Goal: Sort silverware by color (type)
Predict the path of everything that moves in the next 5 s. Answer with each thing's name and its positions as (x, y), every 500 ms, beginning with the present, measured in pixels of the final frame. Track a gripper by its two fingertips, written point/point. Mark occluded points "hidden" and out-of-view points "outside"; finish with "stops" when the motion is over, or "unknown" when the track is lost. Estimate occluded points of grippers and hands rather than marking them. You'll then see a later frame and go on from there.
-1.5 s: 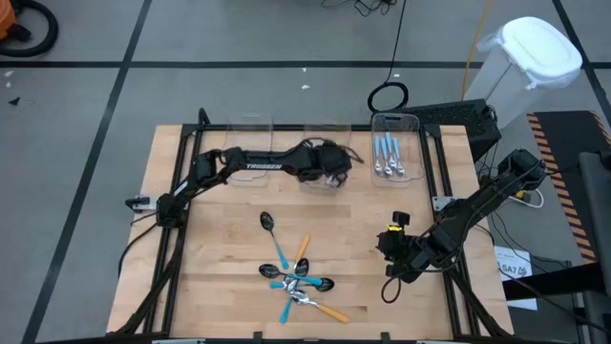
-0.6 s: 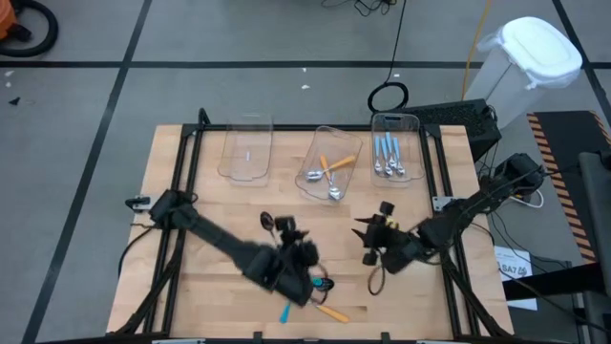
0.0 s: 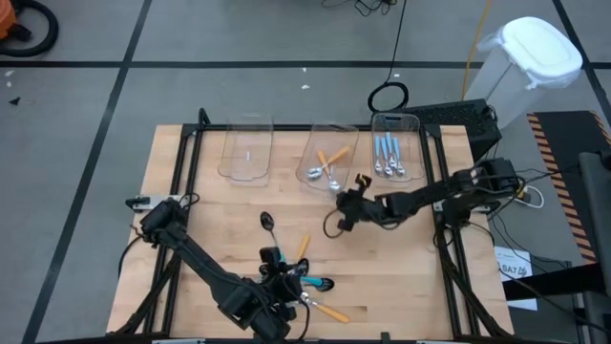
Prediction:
orange-handled silver spoon: (328, 162) (326, 157) (324, 152) (321, 150) stops
robot's left gripper: (299, 263)/(301, 273) (300, 264)/(303, 273) (304, 261)/(306, 270) (314, 263)/(315, 272) (316, 284)/(316, 294) (330, 301)/(326, 315) (330, 301)/(324, 314) (323, 301)/(319, 314) (321, 303)/(318, 312) (319, 303)/(319, 305) (321, 300)/(321, 302)
robot's right gripper: (338, 194)/(338, 193) (343, 184)/(343, 184) (339, 190)/(339, 190) (342, 178)/(342, 177) (344, 204)/(344, 203) (362, 233)/(362, 233) stops

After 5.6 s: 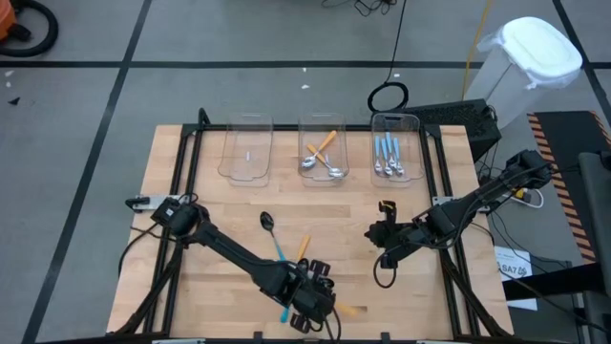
orange-handled silver spoon: (327, 301) (337, 290) (327, 255) (326, 213) (330, 166) (333, 136) (328, 131) (323, 127) (318, 122) (320, 133) (324, 138)
robot's left gripper: (326, 298)/(326, 300) (333, 285)/(332, 287) (325, 250)/(325, 252) (324, 215)/(324, 218) (329, 167)/(330, 169) (331, 135)/(332, 137) (331, 114)/(333, 116) (324, 115)/(326, 116) (318, 122)/(319, 123) (319, 133)/(321, 134) (323, 136)/(326, 137)
robot's right gripper: (365, 234)/(365, 234) (368, 233)/(368, 233) (370, 232)/(370, 232) (373, 238)/(373, 237) (378, 241)/(378, 240) (379, 244)/(379, 244) (379, 243)/(379, 243) (380, 245)/(380, 245) (379, 241)/(379, 241) (376, 233)/(376, 232) (373, 222)/(373, 221)

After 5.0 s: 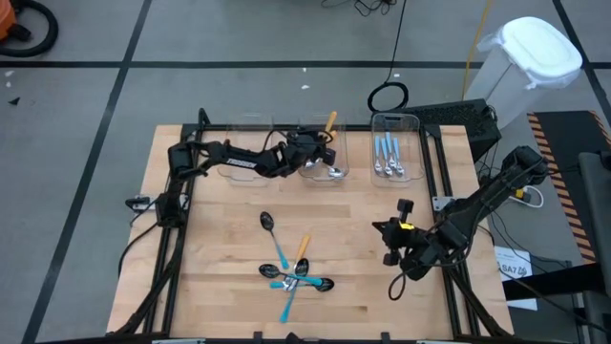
orange-handled silver spoon: (324, 138) (326, 145) (317, 159) stops
robot's left gripper: (323, 136)/(326, 137) (324, 135)/(329, 137) (328, 138)/(335, 142) (334, 153)/(340, 160) (321, 191)/(324, 200) (306, 233)/(308, 243) (290, 267)/(289, 278) (280, 272)/(279, 282) (281, 266)/(280, 276) (286, 267)/(285, 277) (289, 269)/(288, 274)
robot's right gripper: (373, 222)/(373, 221) (372, 221)/(372, 221) (372, 221)/(372, 221) (372, 222)/(372, 222) (369, 224)/(370, 224) (359, 247)/(359, 246) (340, 266)/(340, 266) (334, 272)/(334, 271) stops

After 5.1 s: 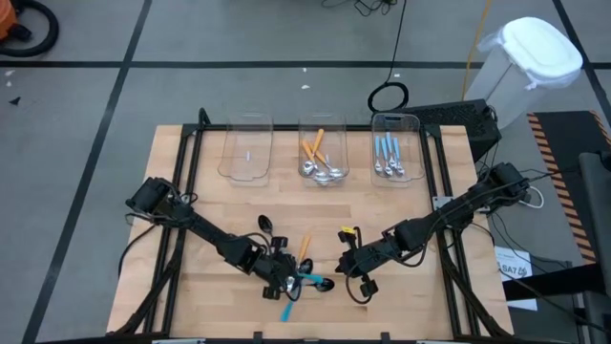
teal-handled black spoon: (292, 273) (292, 271) (288, 268) (291, 251) (287, 235) (270, 196) (253, 158) (245, 144) (238, 131) (243, 137) (248, 144)
robot's left gripper: (289, 269)/(288, 274) (288, 271)/(288, 272) (287, 267)/(287, 268) (290, 251)/(290, 251) (289, 235)/(289, 235) (277, 205)/(277, 206) (255, 159)/(255, 159) (230, 130)/(231, 131) (237, 134)/(237, 134) (241, 139)/(242, 139) (249, 147)/(249, 147)
robot's right gripper: (336, 270)/(336, 270) (336, 270)/(336, 270) (337, 269)/(337, 269) (341, 268)/(341, 268) (344, 266)/(344, 266) (344, 267)/(344, 266) (344, 267)/(344, 266) (343, 265)/(343, 265) (341, 259)/(340, 258) stops

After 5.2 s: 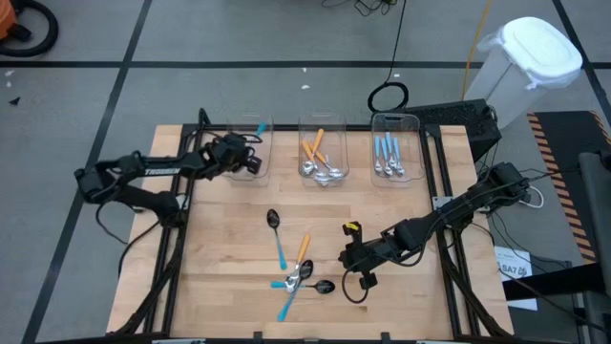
teal-handled black spoon: (250, 146) (251, 149) (252, 153) (255, 158) stops
robot's left gripper: (249, 149)/(249, 149) (250, 151)/(250, 151) (249, 151)/(251, 152) (249, 151)/(251, 152) (254, 148)/(255, 149) (266, 183)/(266, 185) (266, 227)/(266, 230) (269, 239)/(267, 249) (274, 242)/(269, 250) (275, 235)/(269, 243) (283, 236)/(276, 243)
robot's right gripper: (339, 258)/(339, 258) (339, 258)/(339, 258) (339, 258)/(339, 258) (339, 258)/(339, 258) (339, 258)/(339, 258) (334, 260)/(334, 260) (329, 262)/(329, 262) (323, 280)/(323, 280) stops

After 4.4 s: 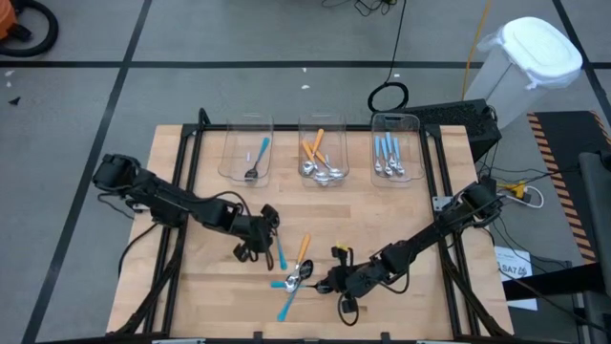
teal-handled black spoon: (277, 239) (277, 239) (278, 239) (281, 238) (286, 236) (291, 232) (291, 222) (279, 197) (267, 164) (260, 136) (259, 132)
robot's left gripper: (276, 236)/(270, 243) (283, 237)/(276, 243) (281, 235)/(275, 240) (278, 237)/(276, 239) (280, 236)/(280, 236) (287, 235)/(287, 235) (288, 230)/(288, 230) (281, 200)/(281, 201) (272, 156)/(272, 157) (265, 135)/(265, 136) (260, 132)/(260, 132)

